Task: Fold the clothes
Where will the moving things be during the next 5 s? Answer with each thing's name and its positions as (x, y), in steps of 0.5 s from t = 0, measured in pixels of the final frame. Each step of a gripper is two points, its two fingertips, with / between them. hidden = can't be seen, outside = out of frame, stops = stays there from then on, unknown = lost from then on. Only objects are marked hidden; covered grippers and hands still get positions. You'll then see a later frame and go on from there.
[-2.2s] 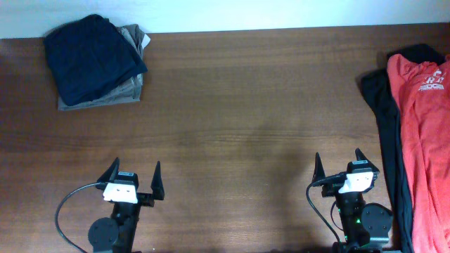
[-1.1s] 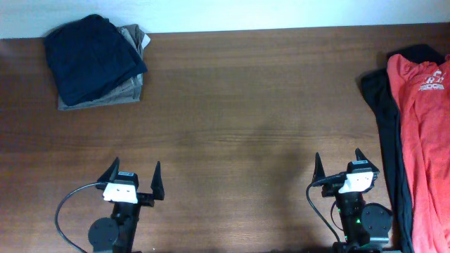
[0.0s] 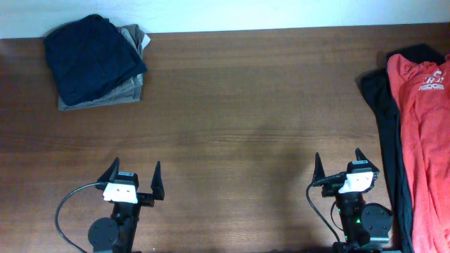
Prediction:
red t-shirt: (428, 144) (428, 144) (428, 144) (428, 144) (428, 144) (428, 144) (428, 144) (428, 144) (428, 144) (418, 136) (401, 124)
robot's right gripper: (319, 154)/(357, 150) (318, 154)/(356, 150) (295, 165)/(326, 147) (323, 127)/(364, 115) (378, 65)/(417, 73) (399, 78)/(432, 90) (411, 97)/(438, 107) (400, 96)/(421, 103) (408, 98)/(408, 98) (408, 74)/(409, 75) (346, 55)/(346, 55)

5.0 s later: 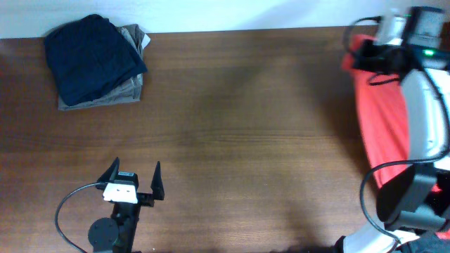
red t-shirt: (401, 124) (336, 135) (281, 141) (273, 141) stops
robot's right gripper: (346, 55)/(346, 55) (231, 81)/(231, 81) (189, 113)/(201, 105) (245, 97)/(274, 87) (299, 118)/(343, 122) (304, 170)/(343, 183) (295, 203)/(328, 220) (289, 212)/(317, 229) (292, 218)/(310, 229) (289, 211)/(308, 223) (298, 217)/(300, 219)

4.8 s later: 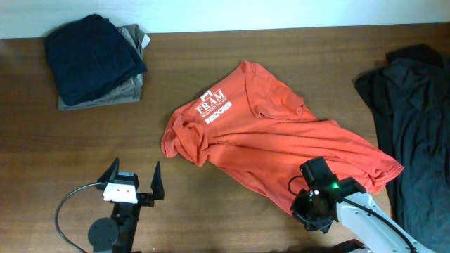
red t-shirt: (273, 141) (273, 141) (273, 141) (273, 141) (273, 141) (273, 141) (273, 141) (273, 141) (273, 138) (246, 139) (225, 146)
robot's left gripper: (118, 159)/(156, 162) (118, 159)/(156, 162) (123, 156)/(161, 162) (138, 156)/(174, 170) (146, 152)/(178, 153) (161, 132)/(194, 132) (168, 137)/(193, 134) (176, 134)/(186, 132) (179, 128)/(179, 128) (158, 106)/(158, 106) (104, 116)/(104, 116)
robot's right gripper: (296, 216)/(302, 220) (299, 216)/(301, 218) (298, 215)/(300, 217) (297, 213)/(299, 214) (297, 213)/(299, 214) (297, 212)/(299, 213) (297, 212)/(299, 213) (297, 212)/(299, 213) (303, 207)/(303, 207) (318, 155)/(318, 155) (360, 129)/(361, 129)

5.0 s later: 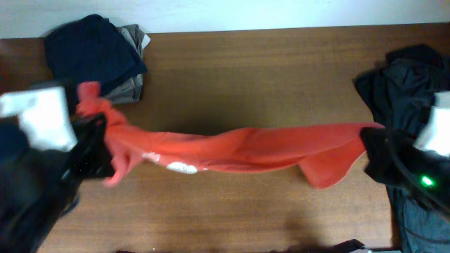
red t-shirt: (225, 146) (232, 169) (214, 90) (221, 88) (235, 114) stops
robot's left gripper: (104, 116)/(104, 116) (110, 69)/(110, 69) (115, 12)/(115, 12) (119, 86)/(123, 85) (131, 134)/(168, 128) (152, 151)/(176, 145) (157, 150)/(175, 141) (160, 151)/(175, 144) (166, 148)/(166, 148) (164, 151)/(164, 151) (164, 151)/(164, 151)
robot's right gripper: (360, 129)/(361, 129) (340, 73)/(341, 73) (327, 17)/(328, 17) (346, 81)/(346, 81) (319, 106)/(350, 115) (316, 118)/(347, 126) (312, 125)/(341, 132) (312, 125)/(341, 132) (311, 136)/(337, 143) (308, 155)/(328, 163) (318, 162)/(335, 171)

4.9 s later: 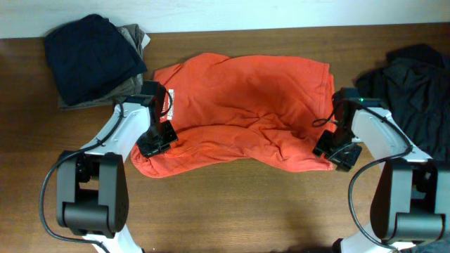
red t-shirt: (235, 114) (235, 114) (235, 114) (238, 117) (242, 121) (246, 135) (248, 144) (248, 142) (245, 138) stops
robot's left gripper: (164, 151)/(164, 151) (164, 151)/(164, 151) (164, 152)/(164, 152) (160, 160)/(160, 160) (151, 170)/(151, 170) (148, 191)/(148, 191) (153, 199)/(153, 199) (158, 170)/(158, 170) (142, 159)/(142, 159) (147, 149)/(147, 149) (153, 140)/(153, 140)
robot's right gripper: (319, 160)/(336, 169) (318, 162)/(331, 169) (319, 164)/(329, 170) (331, 172)/(331, 172) (342, 179)/(342, 179) (350, 189)/(350, 189) (353, 193)/(353, 193) (348, 185)/(348, 186) (353, 181)/(354, 181) (351, 175)/(352, 176) (347, 171)/(349, 173)

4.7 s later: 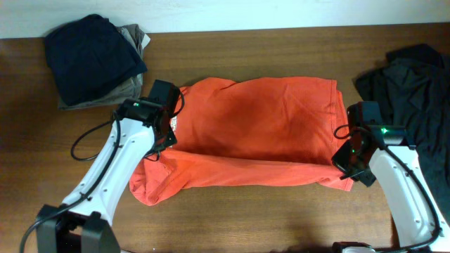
robot's left gripper: (150, 146)/(150, 146) (152, 138)/(157, 136) (135, 144)/(169, 134) (150, 171)/(173, 166) (160, 167)/(178, 165) (150, 165)/(167, 165) (153, 156)/(153, 156) (138, 144)/(147, 143) (147, 155)/(156, 154) (175, 158)/(178, 158) (158, 162)/(160, 161)
robot's right gripper: (351, 171)/(352, 172) (343, 165)/(355, 174) (342, 149)/(366, 164) (329, 153)/(355, 165) (328, 152)/(355, 163) (328, 151)/(355, 162) (328, 151)/(355, 162) (328, 151)/(355, 162) (328, 151)/(355, 162) (328, 151)/(355, 162) (322, 162)/(345, 172)

